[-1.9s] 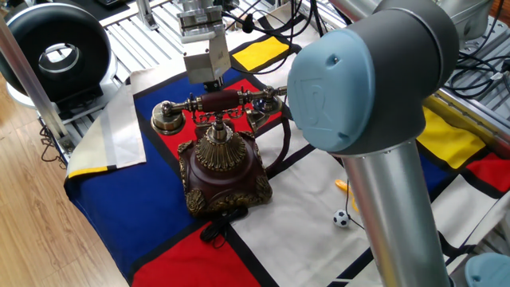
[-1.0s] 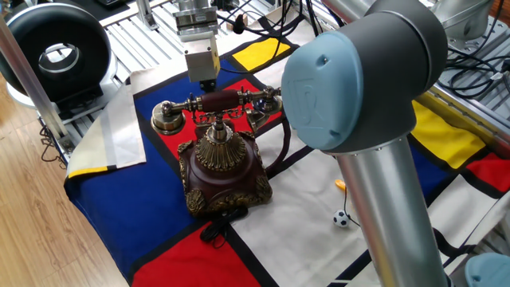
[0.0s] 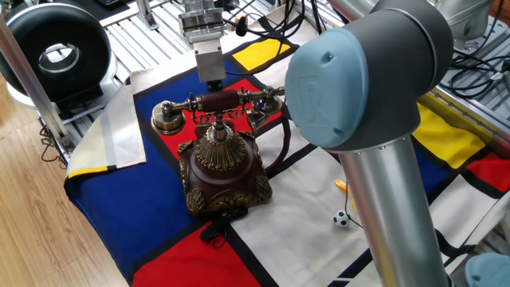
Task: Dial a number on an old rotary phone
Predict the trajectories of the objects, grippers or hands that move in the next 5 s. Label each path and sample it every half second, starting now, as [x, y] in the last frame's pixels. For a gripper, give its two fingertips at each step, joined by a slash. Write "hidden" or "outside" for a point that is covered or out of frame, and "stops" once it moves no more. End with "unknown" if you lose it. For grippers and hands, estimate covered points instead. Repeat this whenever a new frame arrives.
gripper: [219, 111]/[219, 106] [218, 111]/[218, 106] [213, 112]/[213, 108] [207, 115]/[207, 110] [202, 113]/[203, 109] [198, 114]/[200, 109] stops

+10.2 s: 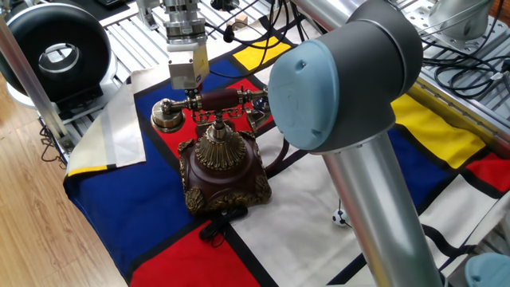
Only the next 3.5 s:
gripper: [195, 113]/[201, 106] [195, 114]/[201, 106] [195, 113]/[201, 106] [194, 114]/[200, 106] [195, 109]/[201, 102] [196, 100]/[202, 94] [192, 96]/[199, 89] [167, 90]/[178, 83]

